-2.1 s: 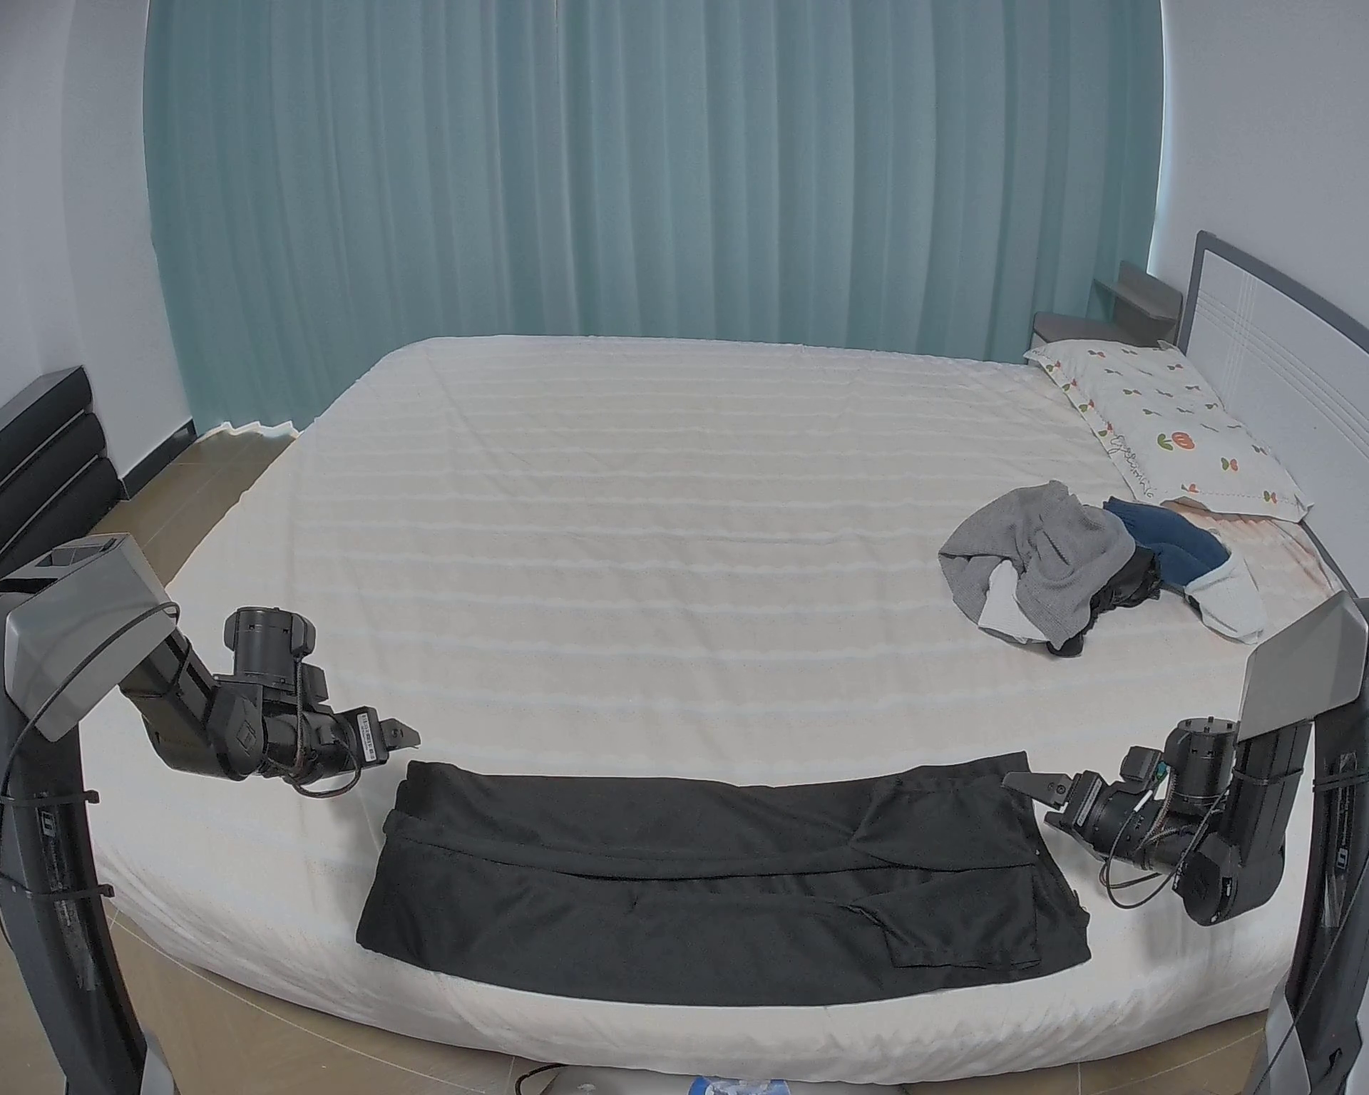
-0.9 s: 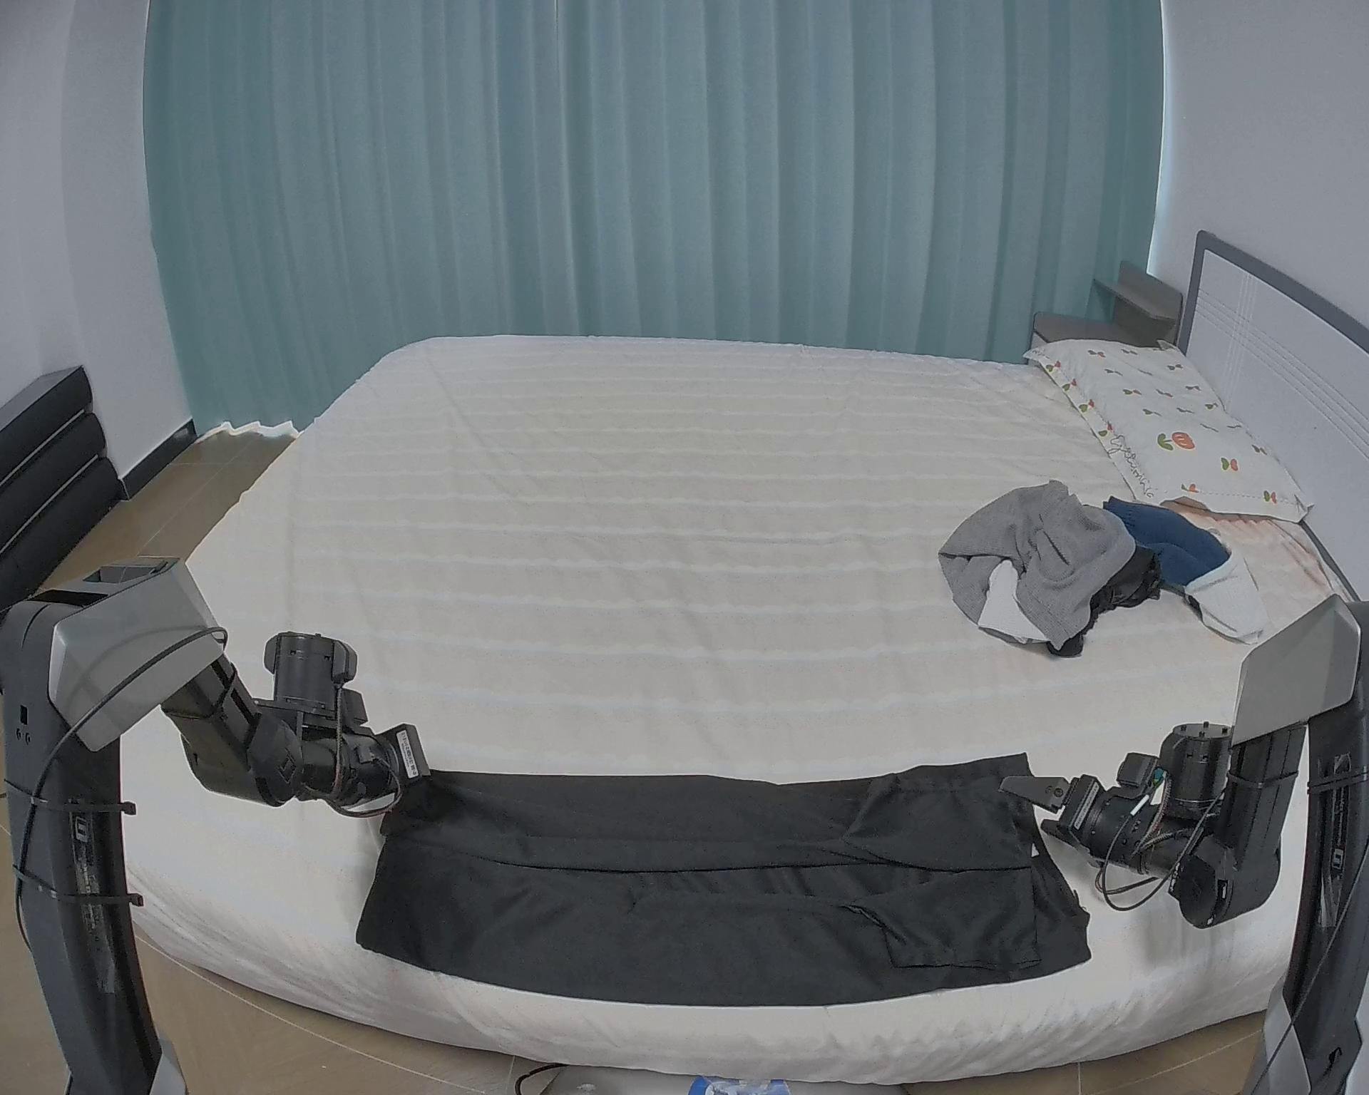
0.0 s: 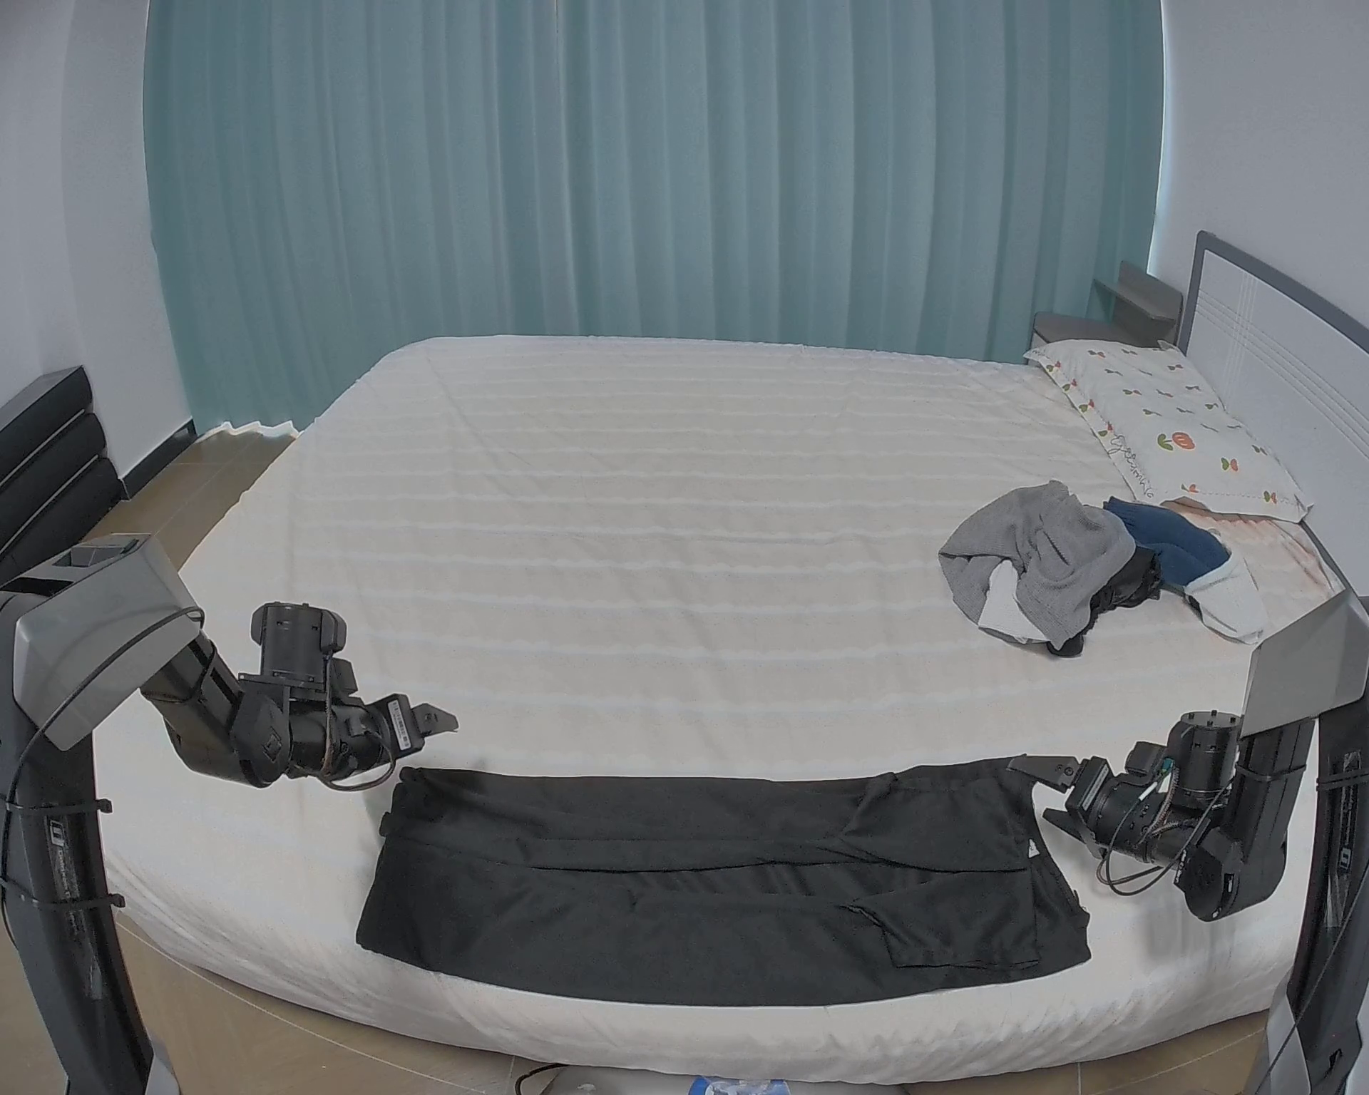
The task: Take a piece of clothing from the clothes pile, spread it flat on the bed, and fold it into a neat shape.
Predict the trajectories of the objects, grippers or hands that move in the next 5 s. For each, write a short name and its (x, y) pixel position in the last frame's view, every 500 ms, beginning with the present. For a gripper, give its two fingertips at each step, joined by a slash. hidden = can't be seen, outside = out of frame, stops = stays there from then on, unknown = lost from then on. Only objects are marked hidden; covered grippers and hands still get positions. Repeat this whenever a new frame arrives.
black trousers: (725, 883) (725, 880) (723, 864) (721, 849) stops
robot's left gripper: (387, 747)/(461, 717) (395, 713)/(469, 673) (392, 752)/(461, 701) (375, 790)/(443, 744) (376, 796)/(439, 751) (382, 804)/(447, 761) (375, 816)/(443, 774) (405, 804)/(415, 798) (394, 808)/(398, 806) (396, 805)/(399, 803) (395, 793)/(398, 790)
robot's right gripper: (1021, 751)/(1052, 801) (1016, 737)/(1047, 787) (1024, 735)/(1053, 793) (1040, 734)/(1060, 805) (1036, 741)/(1057, 812) (1036, 742)/(1057, 813) (1036, 742)/(1057, 813) (1036, 743)/(1057, 813) (1027, 751)/(1051, 820) (1013, 734)/(1041, 801) (986, 748)/(1024, 810)

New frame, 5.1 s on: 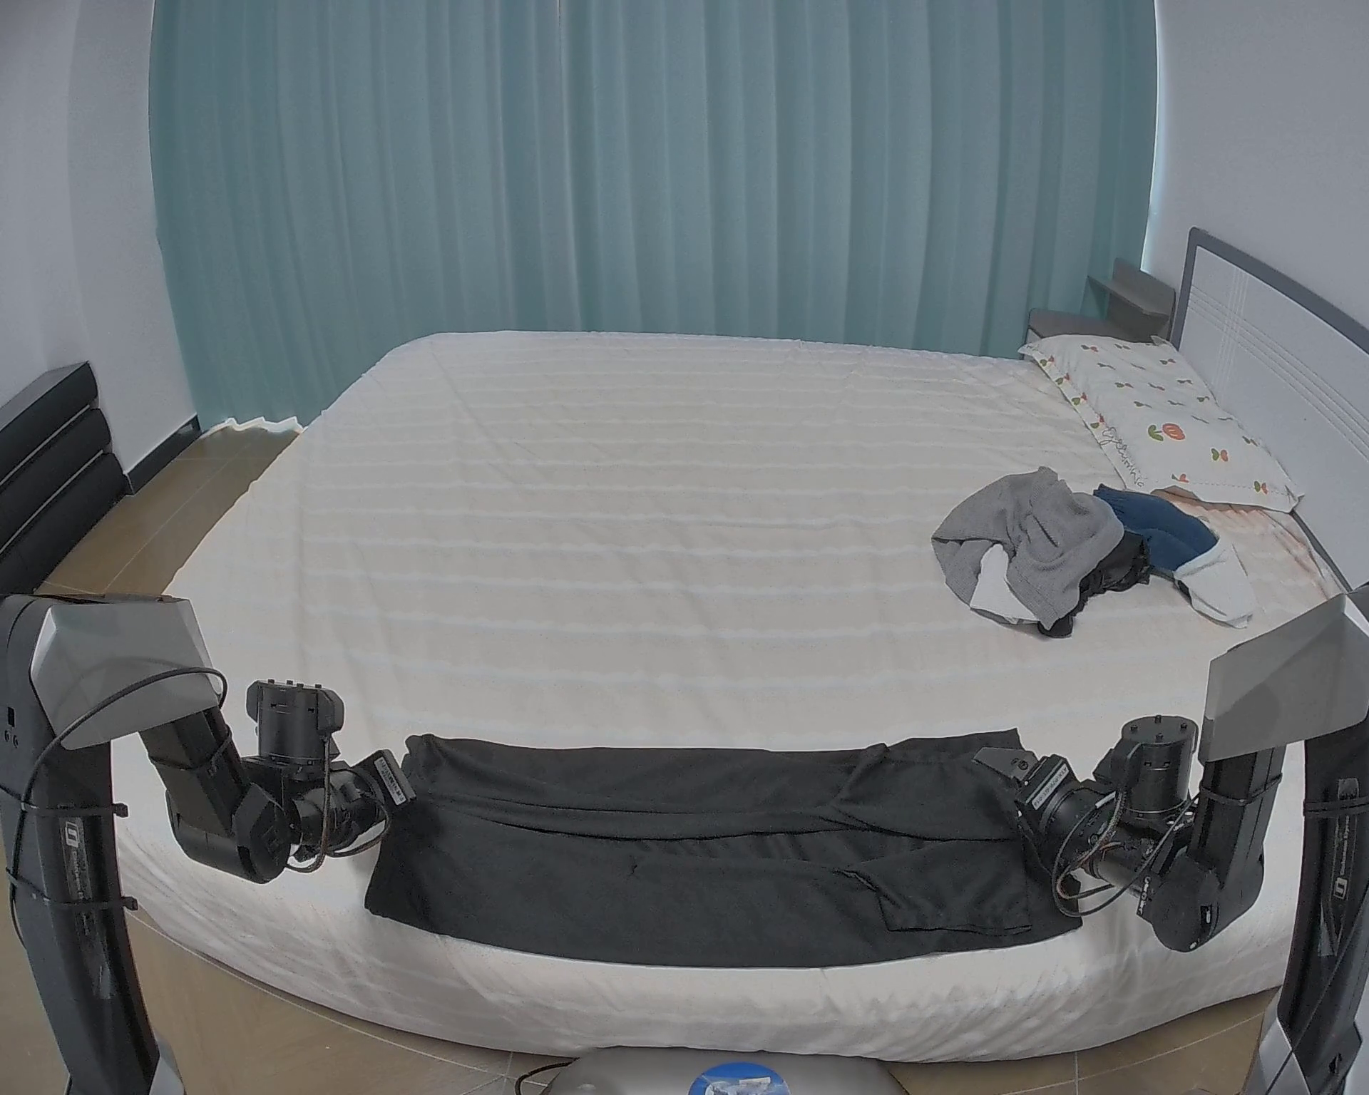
robot's left gripper: (395, 792)/(399, 790) (395, 795)/(399, 793) (395, 794)/(399, 792) (395, 793)/(399, 791) (394, 789)/(398, 787) (384, 758)/(387, 755) (384, 780)/(388, 778) (383, 819)/(387, 817) (343, 817)/(417, 789) (367, 759)/(426, 709) (403, 760)/(437, 734)
robot's right gripper: (981, 749)/(1021, 811) (963, 773)/(1006, 833) (951, 791)/(997, 848) (959, 785)/(1004, 844) (987, 797)/(989, 800) (1002, 747)/(1004, 751) (1008, 773)/(1010, 777) (1009, 826)/(1012, 828) (993, 792)/(1043, 843) (1013, 761)/(1047, 825) (1018, 756)/(1050, 821)

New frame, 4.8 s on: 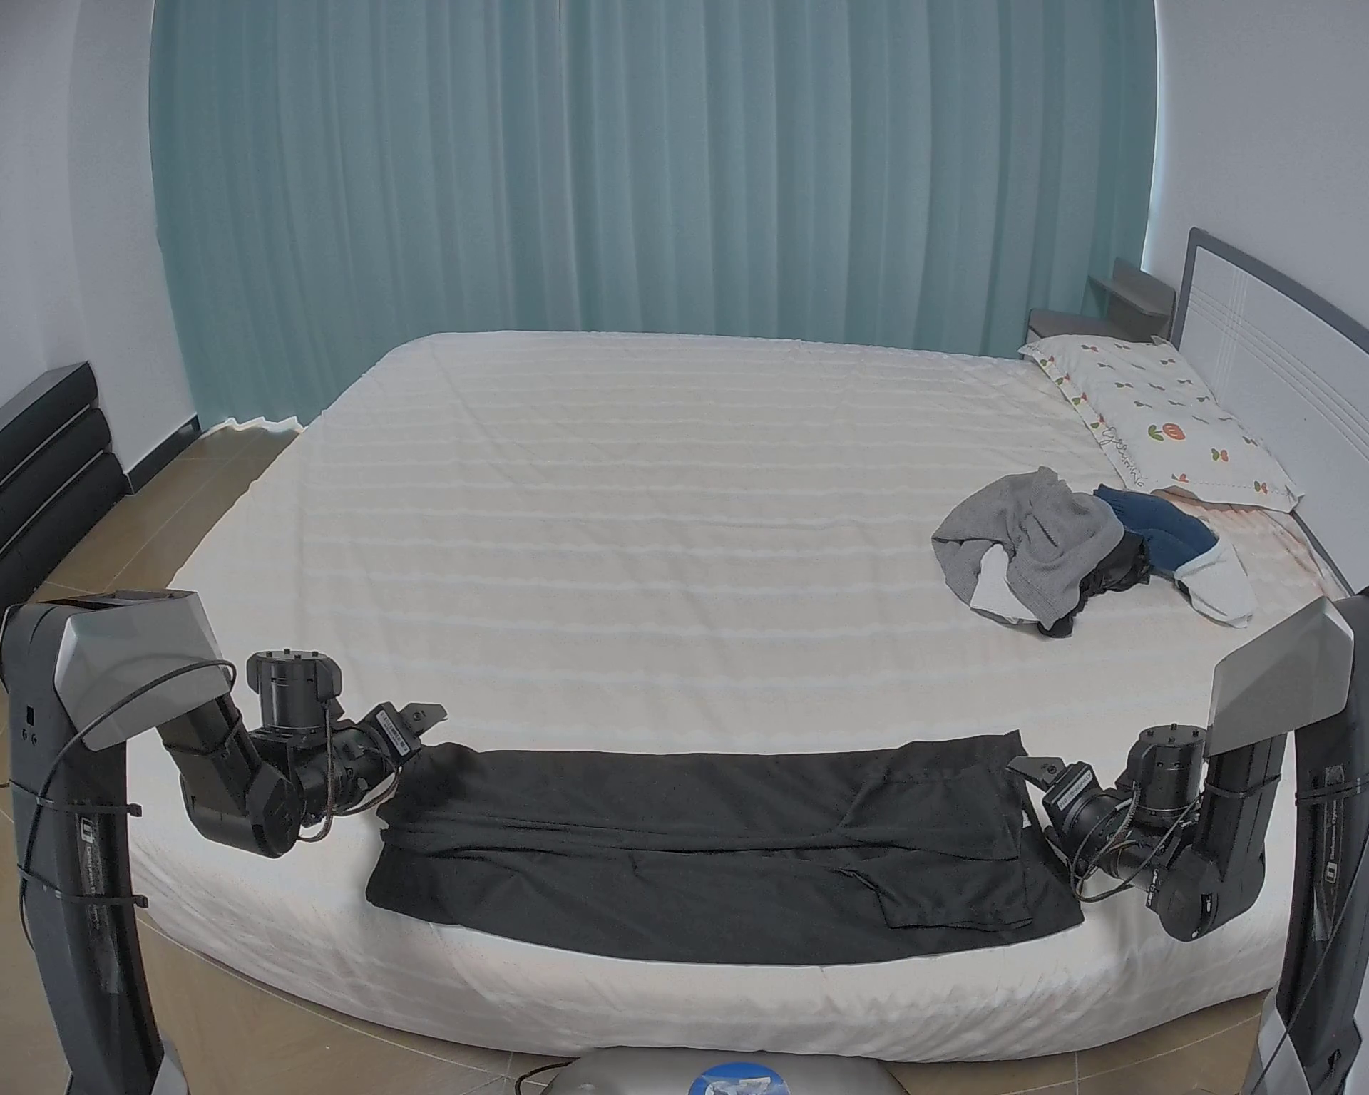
robot's left gripper: (387, 765)/(446, 718) (410, 751)/(413, 749) (393, 750)/(396, 747) (365, 773)/(421, 720) (384, 805)/(454, 775) (397, 812)/(462, 788) (417, 808)/(422, 806) (398, 811)/(434, 798) (386, 796)/(461, 768) (395, 812)/(469, 788) (423, 809)/(440, 803)
robot's right gripper: (1018, 756)/(1050, 821) (1017, 759)/(1049, 823) (1015, 762)/(1048, 826) (1037, 737)/(1062, 807) stops

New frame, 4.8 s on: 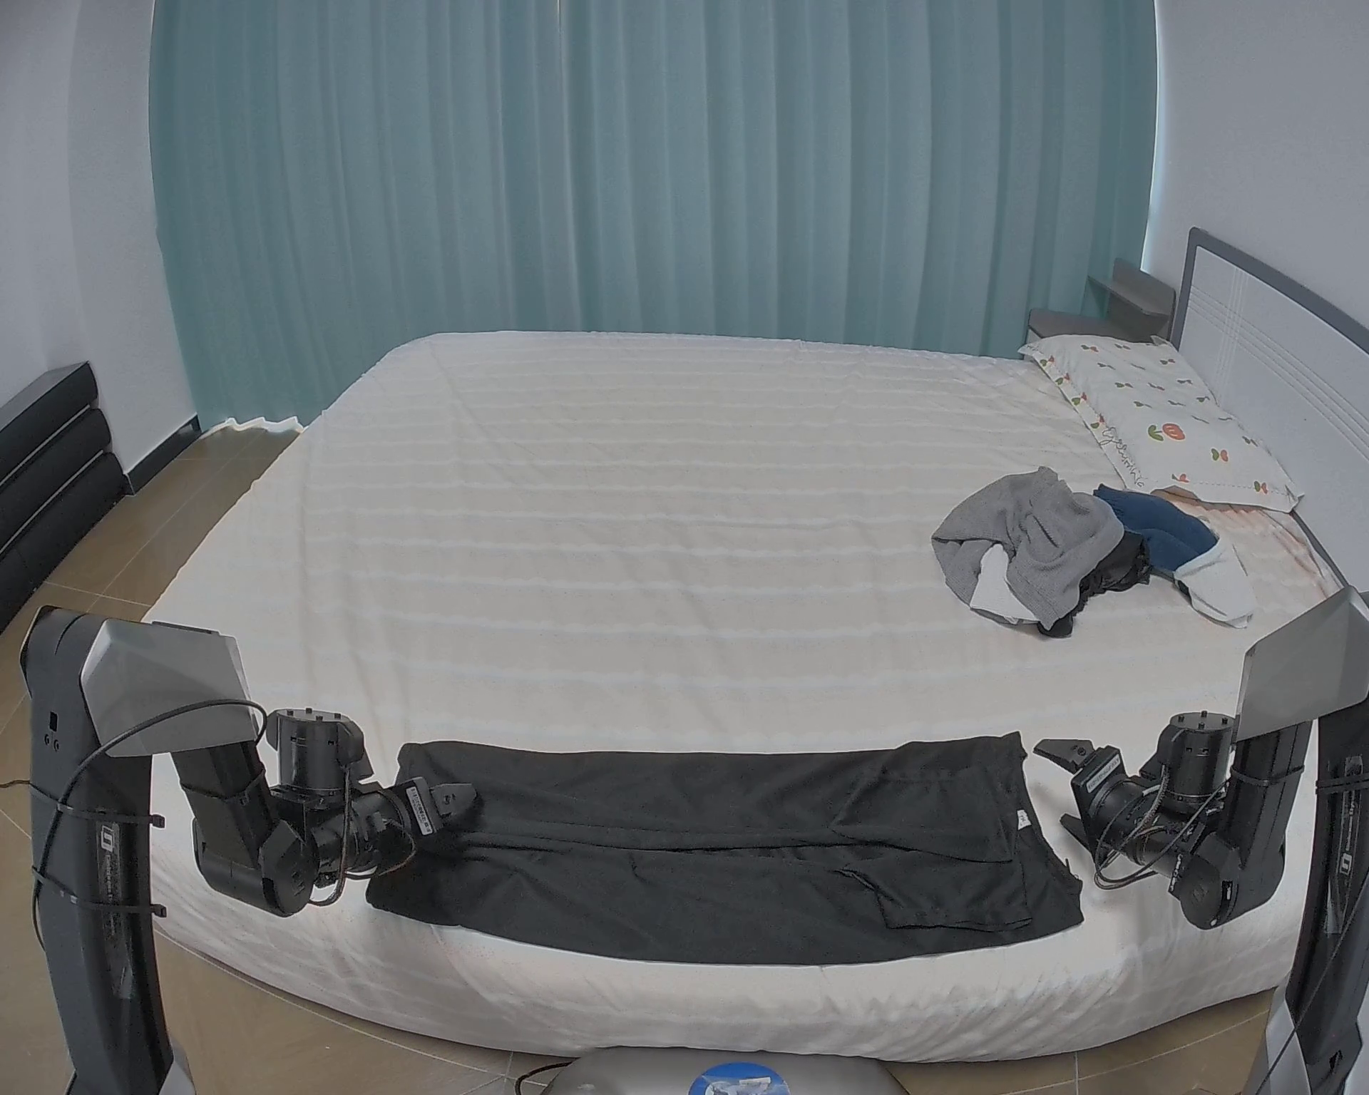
black trousers: (721, 849) (721, 847) (712, 847) (711, 848) (710, 849) (710, 849) (710, 846) (710, 841) (713, 825) (693, 820) (656, 824)
robot's left gripper: (401, 816)/(468, 795) (414, 796)/(419, 794) (390, 783)/(395, 781) (384, 788)/(394, 784) (380, 794)/(454, 771) (414, 802)/(432, 798) (409, 796)/(415, 795) (408, 793)/(413, 792) (412, 782)/(418, 780) (462, 751)/(468, 750) (488, 763)/(495, 762)

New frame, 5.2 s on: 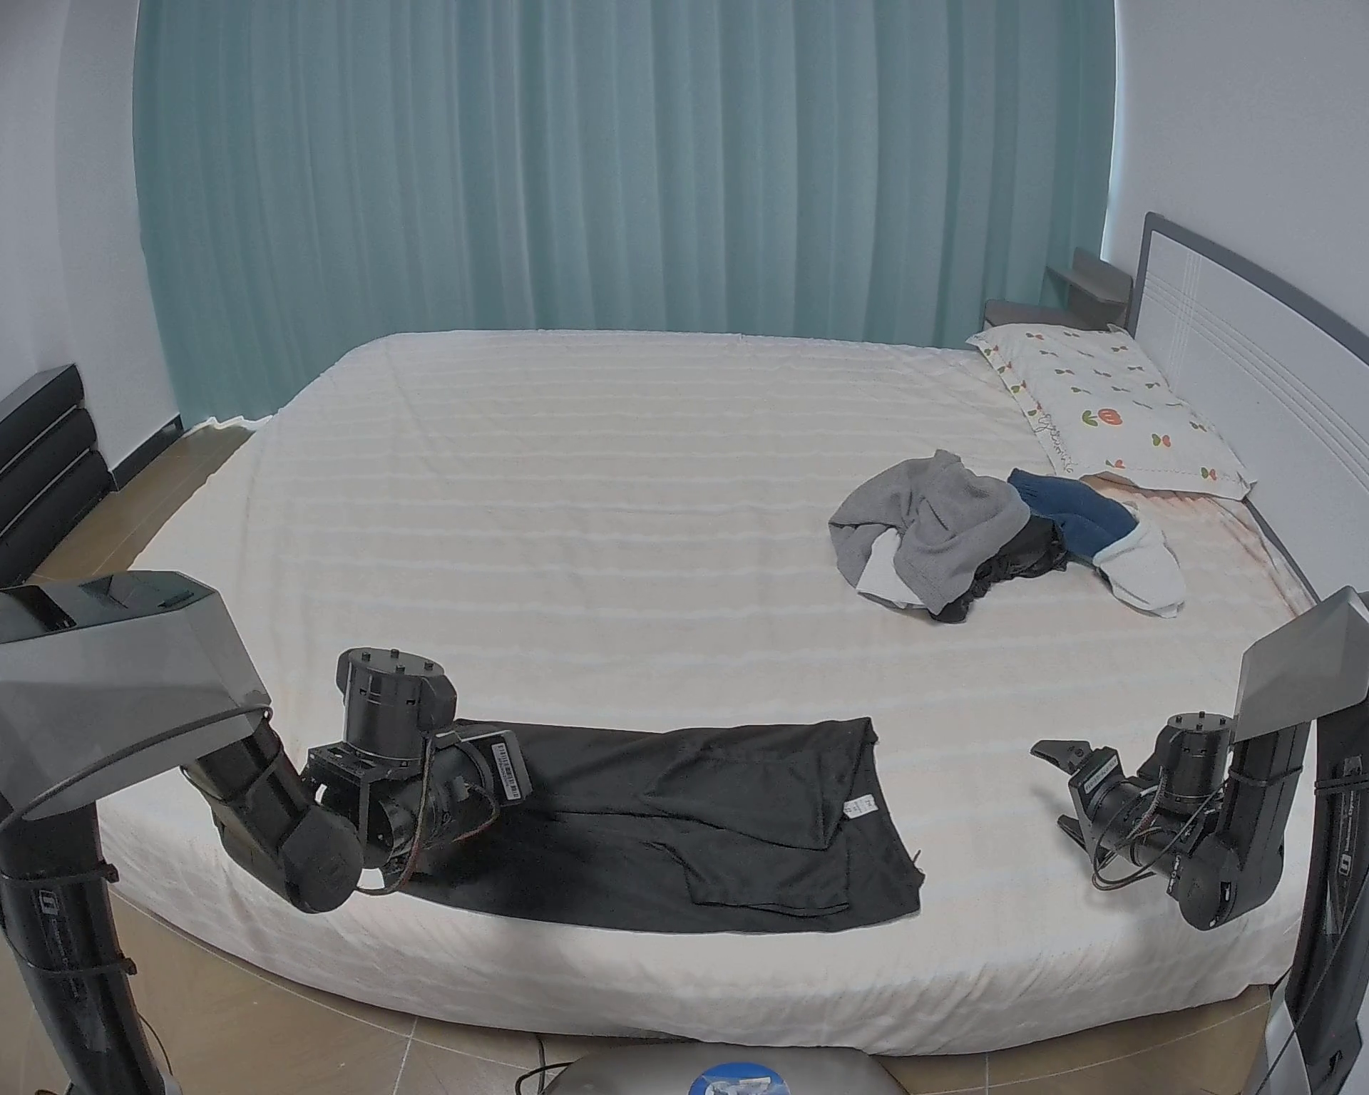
black trousers: (642, 826) (587, 829) (557, 836) (550, 841) (550, 838) (550, 834) (556, 822) (576, 812) (610, 804) (704, 804) (796, 804)
robot's left gripper: (506, 752)/(513, 750) (565, 741)/(572, 740) (624, 752)/(631, 750) (598, 787)/(699, 767) (605, 776)/(696, 729) (512, 803)/(592, 751) (482, 820)/(557, 767) (475, 808)/(545, 754) (465, 801)/(530, 740) stops
robot's right gripper: (1042, 740)/(1066, 810) (1040, 742)/(1064, 811) (1039, 743)/(1063, 813) (1037, 745)/(1062, 814) (1037, 746)/(1061, 815) (1036, 747)/(1060, 816) (1031, 753)/(1059, 819) (1028, 749)/(1057, 815) (1001, 737)/(1034, 802) (964, 749)/(1021, 797) (875, 775)/(958, 800)

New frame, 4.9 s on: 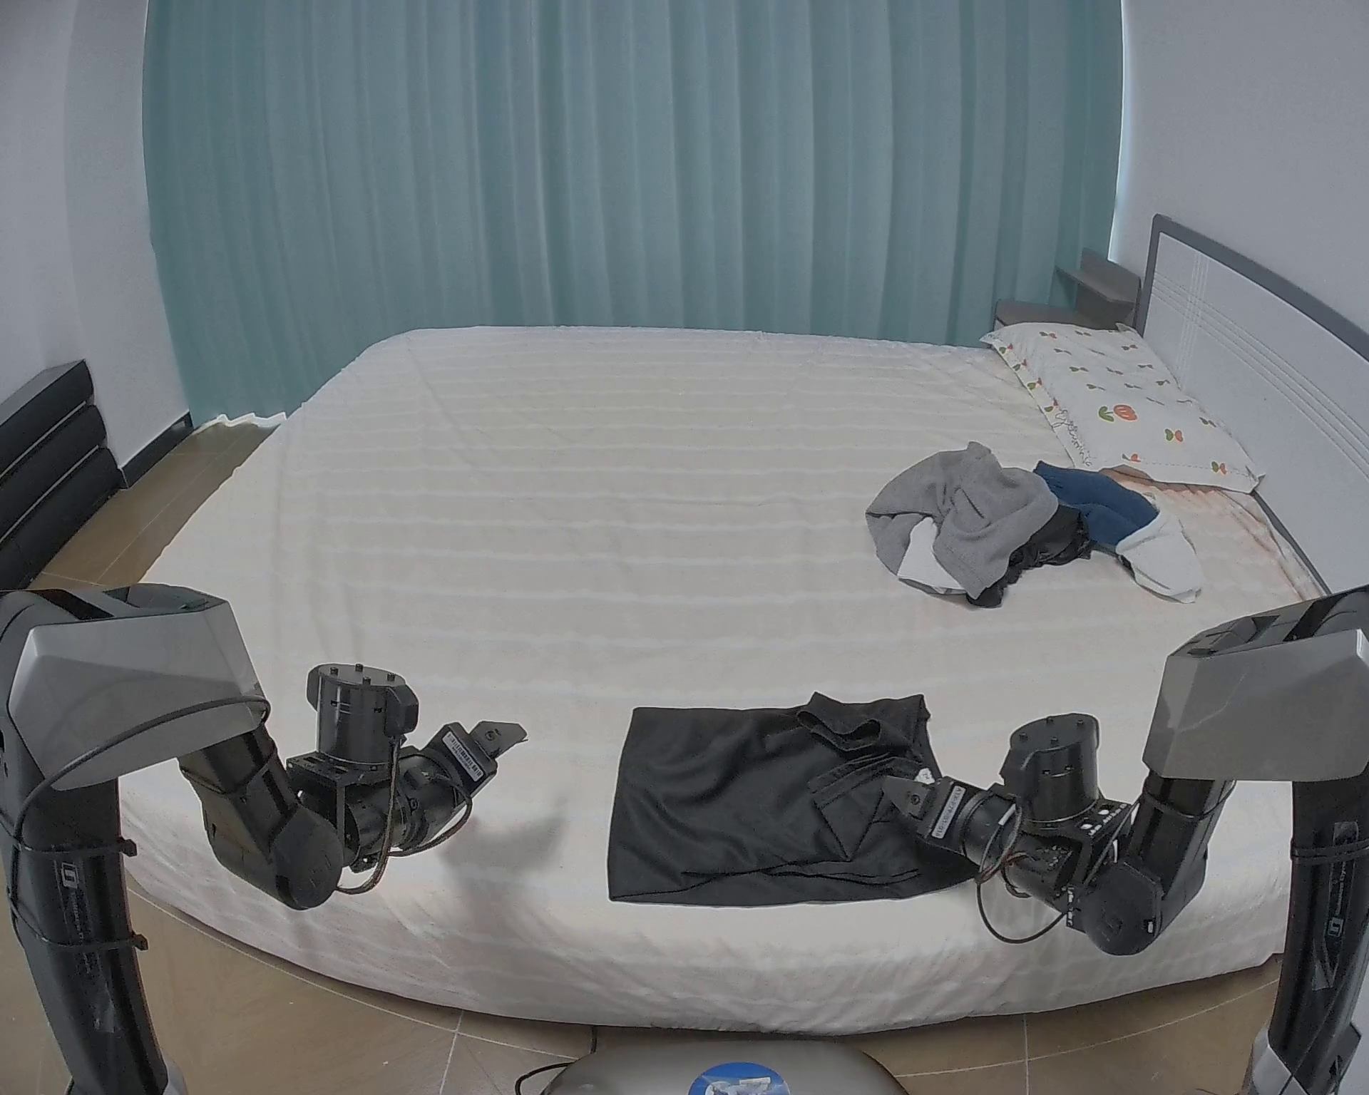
black trousers: (789, 802) (825, 811) stops
robot's left gripper: (457, 799)/(519, 737) (460, 811)/(524, 751) (460, 815)/(525, 757) (461, 816)/(526, 758) (460, 818)/(525, 760) stops
robot's right gripper: (888, 773)/(968, 801) (857, 765)/(947, 785) (905, 774)/(993, 794) (965, 817)/(1050, 833) (1009, 799)/(1087, 823) (915, 727)/(992, 768) (800, 704)/(873, 760) (803, 682)/(873, 735) (916, 654)/(974, 711) (941, 691)/(999, 746) (941, 767)/(997, 805)

